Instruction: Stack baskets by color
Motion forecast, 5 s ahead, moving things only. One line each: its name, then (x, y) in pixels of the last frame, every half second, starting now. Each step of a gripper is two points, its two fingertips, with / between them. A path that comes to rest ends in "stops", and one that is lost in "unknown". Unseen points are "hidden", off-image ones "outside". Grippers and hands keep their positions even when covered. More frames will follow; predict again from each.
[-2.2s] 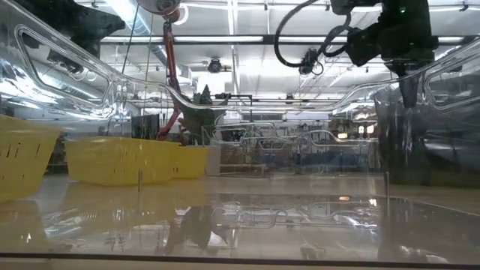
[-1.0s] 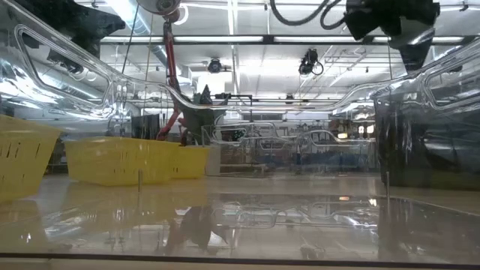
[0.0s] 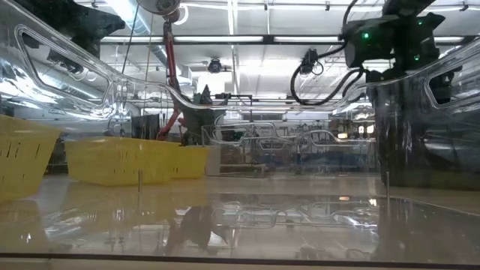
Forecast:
robot's right gripper: (431, 147)/(431, 147) (424, 150)/(424, 150) (424, 157)/(424, 157) (411, 135)/(411, 135) (420, 160)/(420, 160) (382, 109)/(382, 109) (328, 51)/(328, 51) (288, 36)/(288, 37) (255, 26)/(257, 34) (236, 55)/(237, 66) (252, 110)/(251, 116)

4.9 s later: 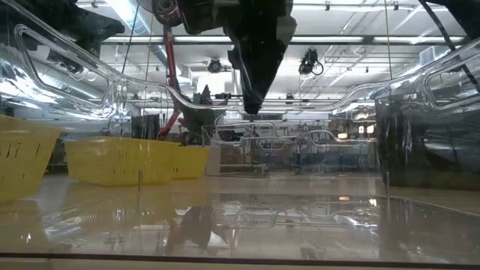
clear plastic bin: (251, 150) (252, 150) (256, 147) (271, 133) (299, 86) (307, 42) (307, 59) (324, 82) (337, 92) (343, 107) (345, 121)
robot's right gripper: (253, 108)/(252, 114) (258, 137)/(257, 138) (261, 137)/(261, 137) (271, 121)/(271, 121) (274, 82)/(274, 82) (277, 40)/(277, 41) (286, 55)/(286, 55) (308, 77)/(308, 77) (318, 82)/(318, 82) (329, 99)/(329, 99) (338, 115)/(338, 115)

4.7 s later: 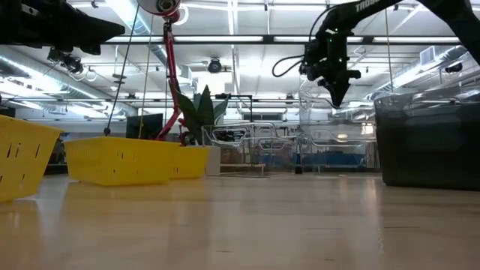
clear plastic bin: (345, 114) (345, 125) (345, 139) (346, 141) (347, 143) (347, 142) (348, 142) (350, 142) (352, 141) (355, 140) (355, 140)
clear plastic bin: (341, 153) (344, 153) (346, 153) (346, 153) (347, 153) (347, 153) (348, 153) (350, 152) (352, 152) stops
clear plastic bin: (249, 151) (249, 151) (249, 151) (249, 151) (249, 151) (249, 151) (250, 150) (251, 149) (253, 149) (255, 145) (260, 120)
robot's right gripper: (334, 106)/(334, 106) (339, 120)/(339, 120) (337, 134)/(335, 134) (337, 132)/(331, 132) (288, 112)/(289, 110) (275, 108)/(269, 106) (284, 131)/(275, 129) (286, 149)/(279, 147) (281, 150)/(280, 149) (280, 147)/(280, 147) (276, 120)/(276, 120)

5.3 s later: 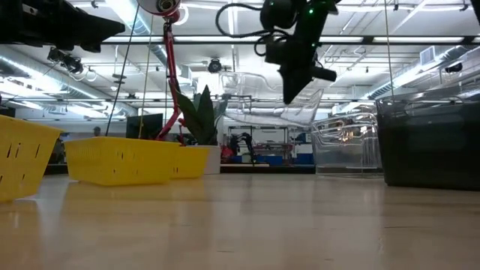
clear plastic bin: (355, 140) (355, 140) (355, 140) (355, 140) (351, 140) (342, 141) (333, 142) stops
clear plastic bin: (355, 151) (355, 151) (355, 151) (355, 151) (351, 152) (342, 152) (333, 152) stops
clear plastic bin: (268, 100) (306, 77) (325, 94) (344, 110) (351, 121) (341, 125) (331, 129) stops
robot's left gripper: (122, 27)/(120, 26) (122, 24)/(120, 24) (122, 24)/(120, 24) (122, 24)/(120, 24) (122, 25)/(120, 24) (122, 25)/(120, 24) (122, 26)/(120, 25) (122, 24)/(120, 23) (122, 17)/(120, 16) (123, 18)/(122, 17) (92, 2)/outside
robot's right gripper: (285, 103)/(284, 102) (321, 80)/(320, 80) (361, 76)/(361, 76) (399, 94)/(399, 94) (385, 110)/(385, 110) (363, 125)/(359, 125) (357, 104)/(345, 102) (317, 103)/(319, 102) (278, 77)/(283, 81) (256, 30)/(258, 41) (260, 16)/(260, 26)

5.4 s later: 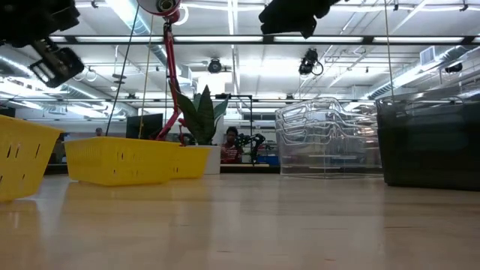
yellow slotted basket: (15, 158) (15, 158) (15, 158) (15, 158) (15, 158) (15, 158) (16, 158) (17, 158) (46, 121) (75, 84) (105, 105)
robot's left gripper: outside outside outside outside outside outside outside outside outside (99, 66)/(97, 66) (126, 89)/(125, 89)
robot's right gripper: (260, 20)/(261, 31) (255, 9)/(256, 22) outside/(259, 6) (261, 15)/(259, 25) (259, 31)/(259, 40) (258, 28)/(258, 37) (258, 26)/(258, 35) (258, 26)/(258, 35) (258, 27)/(258, 36) (258, 24)/(258, 34) (260, 20)/(258, 30)

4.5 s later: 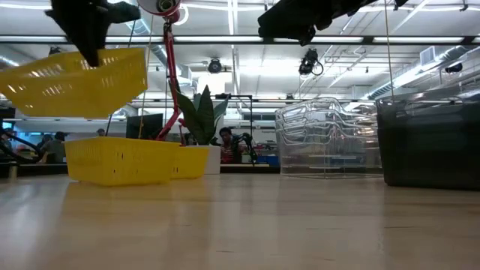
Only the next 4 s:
yellow slotted basket: (75, 84) (105, 105) (85, 128) (85, 133) (85, 133) (82, 132) (77, 130) (77, 135) (77, 147)
yellow slotted basket: (121, 160) (114, 161) (85, 161) (77, 160) stops
robot's left gripper: (99, 66)/(97, 66) (126, 89)/(125, 89) (114, 108)/(112, 108) (122, 106)/(104, 105) (124, 106)/(110, 107) (114, 113)/(110, 114) (105, 101)/(103, 101) (109, 119)/(105, 118) (139, 132)/(122, 130)
robot's right gripper: (258, 24)/(258, 34) (260, 20)/(258, 30) (260, 17)/(258, 28) stops

